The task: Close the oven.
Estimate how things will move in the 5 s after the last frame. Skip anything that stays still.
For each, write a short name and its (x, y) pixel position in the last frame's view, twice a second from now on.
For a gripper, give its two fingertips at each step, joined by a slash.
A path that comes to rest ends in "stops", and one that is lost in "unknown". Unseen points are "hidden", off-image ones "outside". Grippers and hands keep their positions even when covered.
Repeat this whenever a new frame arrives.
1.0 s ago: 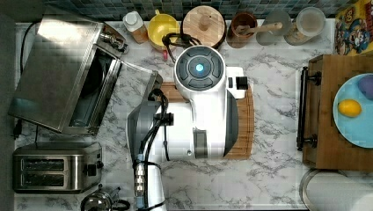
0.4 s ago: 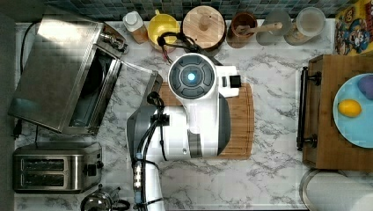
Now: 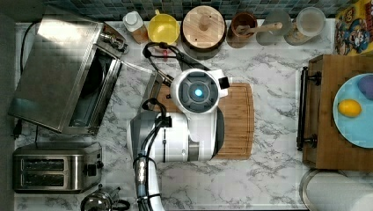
gripper: (186, 92)/(181, 89) (183, 104)/(179, 102) (181, 114)/(177, 113) (169, 115)/(165, 114) (156, 118)/(151, 117) (157, 114)/(153, 112) (157, 114)/(154, 112) (151, 117)/(147, 115) (151, 114)/(147, 112) (151, 114)/(148, 112) (146, 112)/(142, 110)

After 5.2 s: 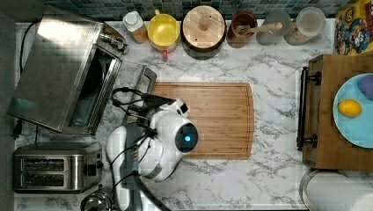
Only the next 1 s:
glass toaster oven door: (124, 102) (108, 95) (95, 90)
gripper: (141, 110)/(137, 109) (105, 97)/(99, 97) (70, 99)/(64, 99)

